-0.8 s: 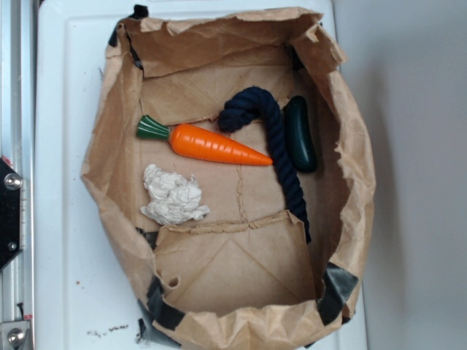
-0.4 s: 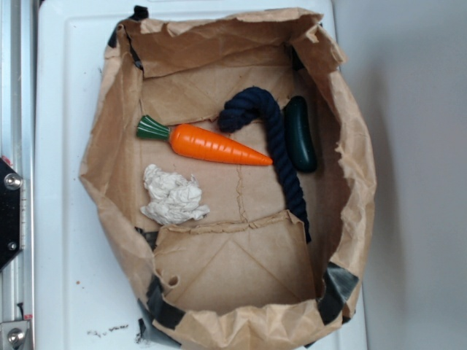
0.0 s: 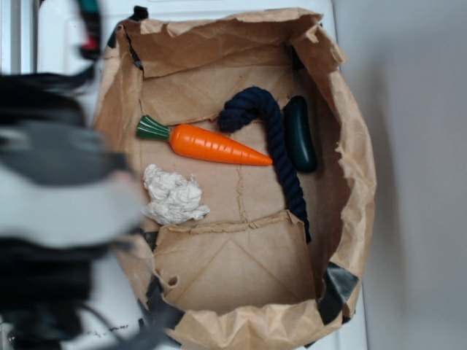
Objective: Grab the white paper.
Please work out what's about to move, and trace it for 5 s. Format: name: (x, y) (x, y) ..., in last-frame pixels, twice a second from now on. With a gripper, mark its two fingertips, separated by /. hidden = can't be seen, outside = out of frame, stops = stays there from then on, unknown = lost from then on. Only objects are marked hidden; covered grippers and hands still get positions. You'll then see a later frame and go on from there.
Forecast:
crumpled white paper: (173, 195) (173, 195) (173, 195) (173, 195) (173, 195) (177, 194) (189, 192) (200, 190) (207, 188) hidden hidden
black robot gripper: (62, 135)/(51, 262) (173, 114)/(163, 220) (191, 119)/(178, 212) (188, 126)/(172, 215) (177, 134)/(161, 221) (159, 143)/(148, 224) (157, 145)/(148, 227) (154, 148)/(149, 229) (161, 147)/(153, 232) (183, 143)/(172, 233) (205, 143)/(198, 232)

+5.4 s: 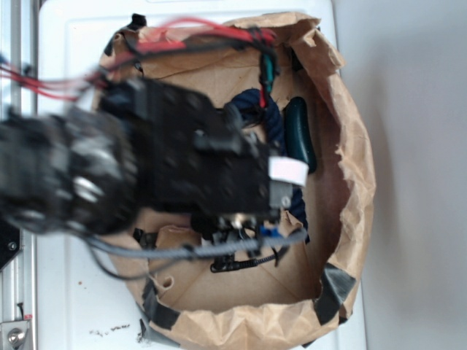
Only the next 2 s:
black robot gripper: (223, 142)/(219, 232) (215, 159)/(215, 229) (209, 174)/(209, 218) (198, 171)/(197, 199) (188, 152)/(185, 179)

